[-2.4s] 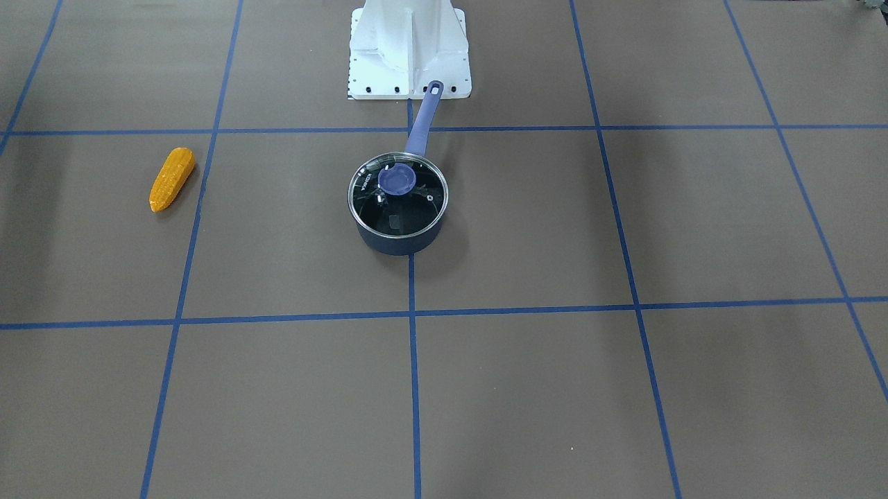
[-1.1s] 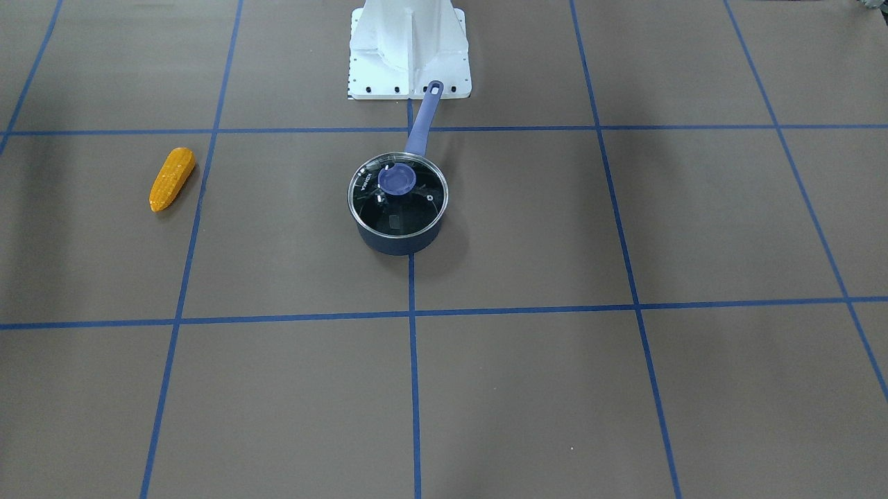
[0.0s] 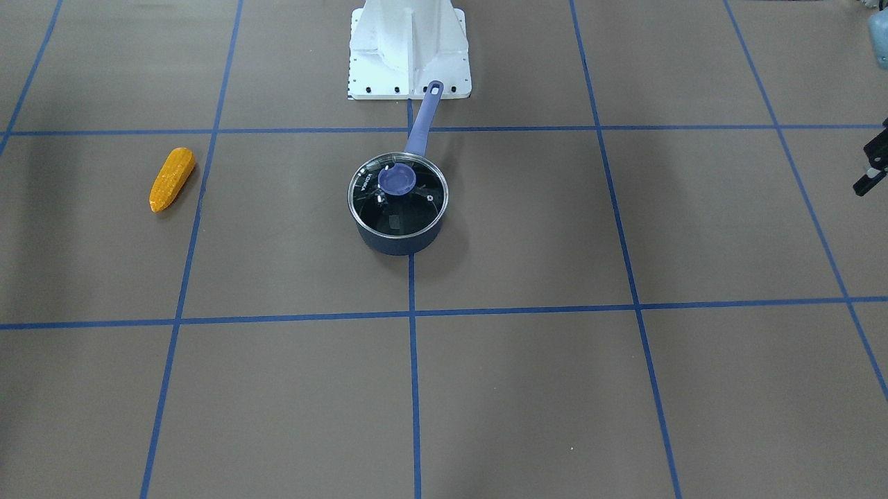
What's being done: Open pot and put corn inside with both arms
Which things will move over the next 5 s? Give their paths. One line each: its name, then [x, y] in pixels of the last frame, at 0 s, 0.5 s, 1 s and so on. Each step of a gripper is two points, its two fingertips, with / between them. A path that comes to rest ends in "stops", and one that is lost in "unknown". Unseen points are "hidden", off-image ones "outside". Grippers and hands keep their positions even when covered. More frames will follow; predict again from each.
glass lid with blue knob: [398, 195] [398, 195] [398, 195] [398, 195] [398, 195] [398, 196] [399, 196] [398, 190] [477, 192] [579, 200] [664, 213]
robot's left gripper: outside/[857, 193] [769, 243]/[711, 228] [592, 225]/[538, 223] [455, 185]/[402, 190] [424, 176]/[373, 182] [424, 180]/[375, 186] [417, 185]/[382, 188] [416, 173]/[380, 175] [488, 158]/[449, 156] [610, 197]/[569, 191] [704, 210]/[664, 200]

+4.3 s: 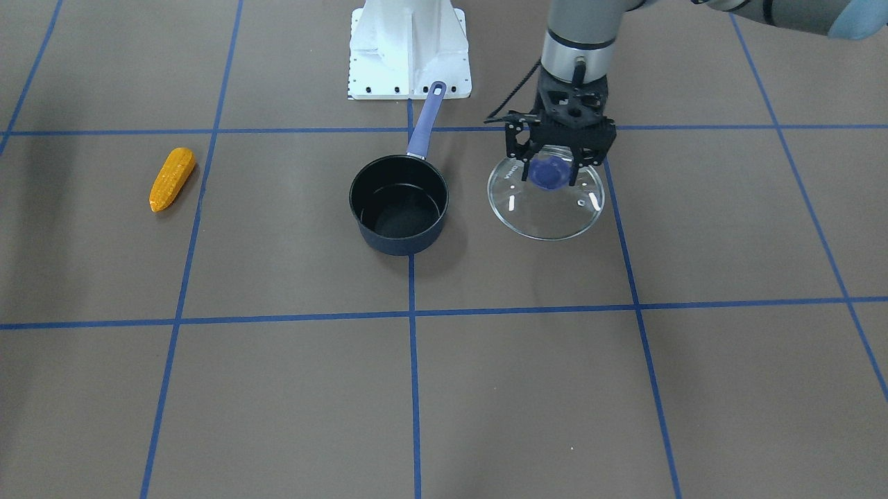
glass lid with blue knob: [547, 195] [632, 208] [691, 216] [710, 215] [720, 216] stops
robot's left gripper: [563, 182]/[523, 178] [679, 209]/[638, 199] [723, 210]/[686, 199] [737, 204]/[704, 192] [743, 215]/[712, 204] [743, 217]/[711, 206] [758, 220]/[713, 203] [873, 225]/[817, 210] outside outside outside
robot's right gripper: outside outside outside outside outside outside outside outside [77, 207]/[24, 206] [172, 202]/[123, 195] [198, 190]/[151, 183]

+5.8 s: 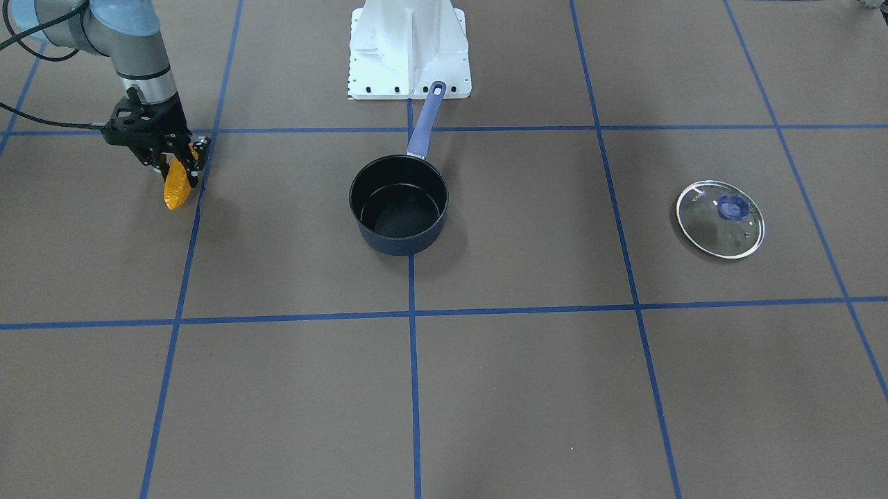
yellow corn cob: [179, 177] [250, 185] [320, 195] [389, 204] [398, 207] [401, 208] [393, 205] [386, 202] stops
robot's right gripper: [193, 186]/[171, 184] [260, 194]/[238, 193] [350, 203]/[326, 201] [403, 212]/[378, 210] [418, 211]/[367, 207] [312, 270]/[248, 267] [56, 324]/outside outside outside outside outside

